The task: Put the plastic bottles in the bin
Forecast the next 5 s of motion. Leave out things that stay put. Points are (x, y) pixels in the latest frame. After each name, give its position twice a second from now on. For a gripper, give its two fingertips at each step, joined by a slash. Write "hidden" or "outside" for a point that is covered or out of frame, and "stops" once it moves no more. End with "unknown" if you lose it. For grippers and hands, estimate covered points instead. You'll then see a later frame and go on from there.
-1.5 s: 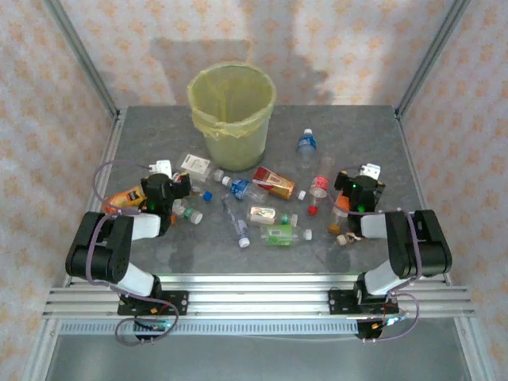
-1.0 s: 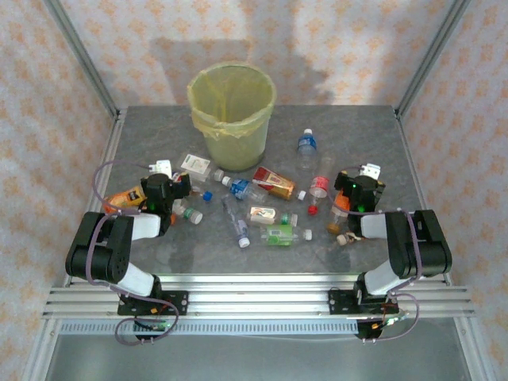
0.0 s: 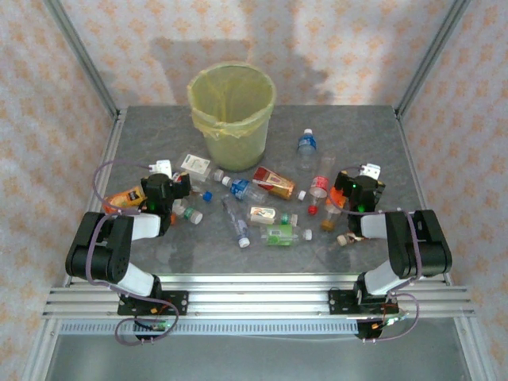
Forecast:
brown bottle with cream cap: (365, 229) (365, 229) (365, 229) (365, 229) (365, 229) (364, 227) (362, 224) (349, 185) (328, 123) (300, 84) (276, 69)
robot's left gripper: (154, 177)/(182, 174) (144, 171)/(173, 167) (120, 175)/(150, 161) (137, 187)/(162, 171) (136, 183)/(160, 166) (136, 183)/(159, 166) (134, 184)/(157, 166) (134, 183)/(157, 165) (135, 185)/(158, 166) (136, 186)/(160, 167) (139, 187)/(163, 168)
robot's right gripper: (347, 173)/(373, 181) (355, 165)/(383, 174) (374, 157)/(400, 175) (363, 202)/(389, 221) (357, 220)/(380, 238) (354, 217)/(374, 233) (356, 218)/(367, 228) (370, 193)/(383, 202) (337, 112)/(353, 118) (293, 67)/(310, 71) (268, 60)/(283, 63)

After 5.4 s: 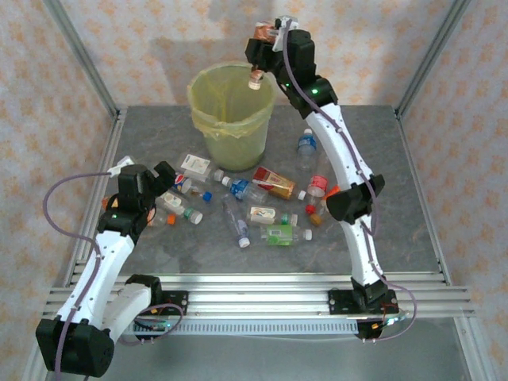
brown bottle with cream cap: (260, 52) (248, 64) (243, 86) (237, 109) hidden hidden hidden hidden hidden hidden hidden
robot's left gripper: (141, 186)/(164, 168) (140, 185)/(163, 167) (140, 185)/(163, 166) (134, 185)/(157, 165) (123, 188)/(148, 167) (114, 197)/(140, 174) (119, 211)/(144, 188) (130, 231)/(151, 208) (124, 228)/(140, 204) (129, 226)/(145, 204) (133, 234)/(148, 213)
robot's right gripper: (250, 43)/(265, 45) (237, 54)/(251, 55) (234, 72)/(247, 71) (228, 80)/(248, 77) (227, 80)/(252, 76) (256, 56)/(289, 57) (294, 128)/(327, 130) (305, 149)/(337, 153) stops

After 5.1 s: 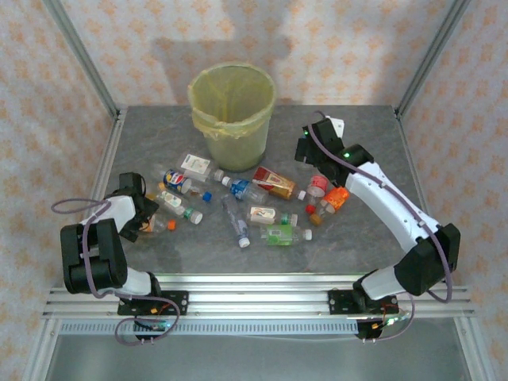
clear bottle with orange cap: (148, 222) (144, 225) (141, 209) (141, 175) (161, 114) (192, 89) (224, 64) (235, 93) hidden hidden hidden
robot's left gripper: (133, 234)/(148, 212) (135, 232)/(144, 219) (127, 215)/(136, 201) (127, 174)/(137, 161) (149, 108)/(162, 97) (182, 58)/(196, 51) (213, 51)/(227, 48) (234, 79)/(249, 80) (226, 71)/(255, 73) (181, 38)/(218, 35) (87, 112)/(120, 91)
robot's right gripper: (307, 148)/(338, 154) (308, 149)/(339, 155) (308, 149)/(339, 155) (308, 149)/(339, 156) (309, 151)/(340, 158) (310, 153)/(341, 160) (312, 155)/(342, 164) (321, 169)/(349, 182) (321, 176)/(348, 190) (323, 173)/(351, 187) (326, 174)/(354, 188)

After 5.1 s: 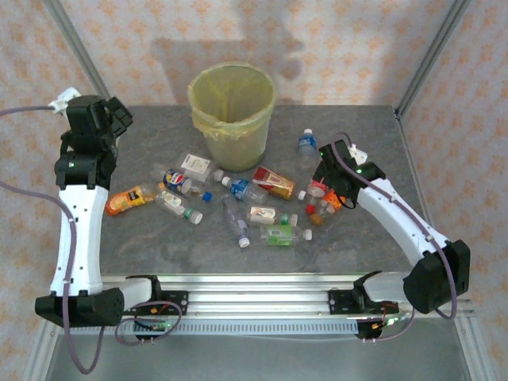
tall orange juice bottle: (131, 198) (131, 198) (131, 198) (131, 198) (131, 198) (130, 197) (130, 189) (127, 169) (134, 140) (144, 108) (153, 76)
robot's left gripper: (80, 129)/(111, 106) (84, 184)/(102, 156) (97, 197)/(109, 169) (110, 209)/(113, 181) (117, 213)/(119, 187) (120, 210)/(121, 188) (121, 199)/(120, 187) (114, 176)/(113, 164) (121, 150)/(121, 137) (123, 112)/(126, 99) (129, 74)/(135, 60)

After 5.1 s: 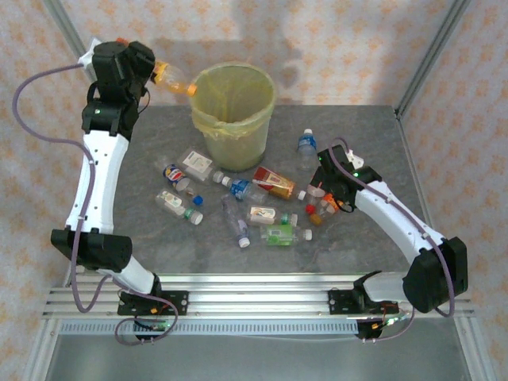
tall orange juice bottle: (155, 69) (204, 51) (224, 64) (237, 80) (239, 100) (242, 120) (244, 129) stops
robot's left gripper: (133, 64)/(140, 50) (187, 36)/(198, 27) (218, 42)/(232, 39) (224, 63)/(237, 61) (228, 81)/(240, 80) (219, 76)/(247, 73) (207, 52)/(238, 47) (144, 46)/(183, 34) (128, 133)/(162, 118) (119, 177)/(149, 158) (123, 181)/(152, 161)
robot's right gripper: (323, 180)/(350, 193) (324, 179)/(351, 193) (324, 179)/(352, 193) (324, 181)/(352, 195) (325, 184)/(352, 198) (324, 190)/(351, 203) (323, 191)/(350, 205) (325, 201)/(352, 215) (321, 207)/(348, 220) (317, 211)/(343, 223) (323, 194)/(348, 209)

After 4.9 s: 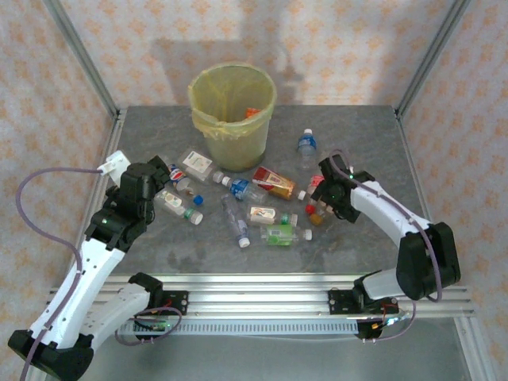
orange-label bottle with amber cap: (331, 204) (331, 204) (335, 203) (339, 202) (337, 191) (312, 136) (288, 82) (264, 72) (252, 79) (247, 90) (246, 112)
robot's left gripper: (123, 181)/(152, 161) (126, 180)/(155, 161) (126, 180)/(155, 160) (127, 177)/(156, 158) (129, 176)/(159, 158) (130, 176)/(160, 158) (136, 176)/(166, 159) stops
robot's right gripper: (322, 198)/(347, 213) (328, 192)/(349, 205) (330, 202)/(348, 214) (332, 204)/(346, 214) (342, 181)/(356, 190) (318, 116)/(335, 123) (280, 61)/(298, 67) (251, 54)/(266, 59) (240, 64)/(255, 66) (238, 75)/(253, 77) (234, 86)/(250, 87)

